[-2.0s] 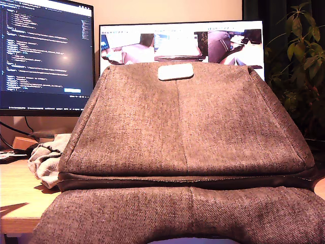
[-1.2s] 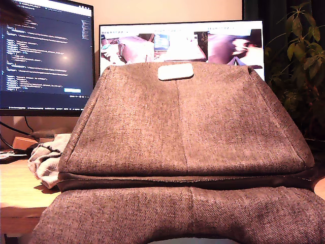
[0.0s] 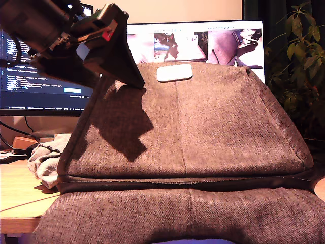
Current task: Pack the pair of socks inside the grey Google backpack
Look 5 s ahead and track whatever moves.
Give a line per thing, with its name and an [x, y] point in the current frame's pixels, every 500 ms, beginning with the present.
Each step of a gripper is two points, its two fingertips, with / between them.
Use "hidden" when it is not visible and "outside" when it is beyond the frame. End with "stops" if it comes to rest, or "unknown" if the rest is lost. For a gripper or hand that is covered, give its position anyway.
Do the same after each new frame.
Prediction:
grey backpack: [183, 161] [188, 153] [193, 137] [199, 127] [200, 124] [199, 122] [194, 127] [191, 126] [188, 119] stops
pair of light grey socks: [52, 161] [52, 161] [51, 163] [54, 164] [57, 165] [57, 165] [57, 165] [56, 165] [55, 164] [53, 165] [46, 166]
left gripper: [143, 88]/[111, 91] [142, 73]/[119, 70] outside outside outside outside outside outside [51, 47]/[25, 53] [72, 107]/[44, 116] [66, 158]/[44, 162]
right gripper: outside outside outside [181, 39]/[190, 13] [189, 51]/[192, 23] [201, 65]/[197, 37] [203, 32]/[209, 23] [202, 29]/[208, 21] [200, 17]/[205, 10] stops

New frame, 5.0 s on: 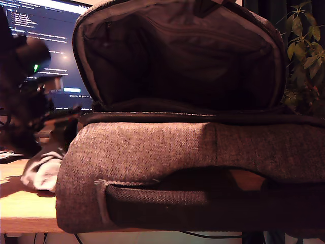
grey backpack: [186, 120] [186, 120] [177, 114] [173, 93] [171, 84] [166, 82] [164, 88] [164, 93] [164, 98] [166, 105] [169, 122]
pair of light grey socks: [48, 166] [32, 169] [45, 75] [51, 8] hidden [160, 8] [166, 10] [173, 12] hidden hidden hidden
left gripper: [67, 157]/[45, 162] [57, 170]/[40, 169] [70, 84]/[55, 81] [76, 16]/[63, 14] outside outside outside [185, 13]/[170, 15] [161, 11]/[142, 17] [136, 19]/[112, 11] outside

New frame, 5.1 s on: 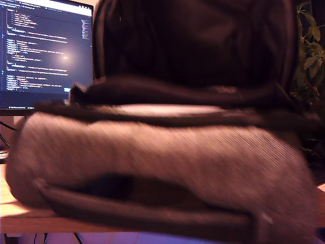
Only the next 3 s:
grey backpack: [170, 127] [166, 139] [162, 152] [160, 157] stops
left gripper: outside outside outside outside outside [63, 27]/[48, 24] [34, 29]/[21, 28]

